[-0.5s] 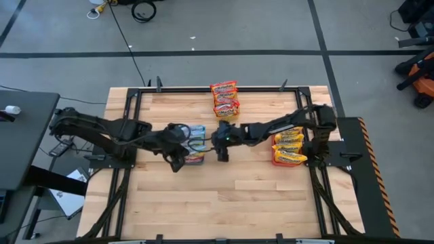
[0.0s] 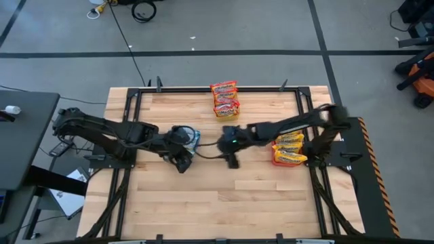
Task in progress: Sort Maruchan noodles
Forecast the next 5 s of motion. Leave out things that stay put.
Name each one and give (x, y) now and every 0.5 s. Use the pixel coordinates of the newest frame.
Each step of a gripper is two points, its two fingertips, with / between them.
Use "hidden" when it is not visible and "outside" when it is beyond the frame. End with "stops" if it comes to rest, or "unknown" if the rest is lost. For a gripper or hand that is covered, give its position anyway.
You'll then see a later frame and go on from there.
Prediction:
blue tray of blue noodle packets: (181, 146) (172, 148) (163, 149) (154, 151) stops
robot's left gripper: (192, 154)/(193, 156) (206, 149)/(206, 152) (184, 148)/(184, 148) (182, 144)/(182, 146) (160, 137)/(160, 139) (155, 138)/(155, 141) (160, 148)/(159, 151) (168, 154)/(167, 156) stops
robot's right gripper: (217, 159)/(216, 148) (246, 143)/(245, 131) (250, 139)/(249, 127) (236, 132)/(237, 124) (237, 122)/(237, 122) (260, 134)/(260, 132) (276, 139)/(276, 137) (269, 143)/(269, 141) stops

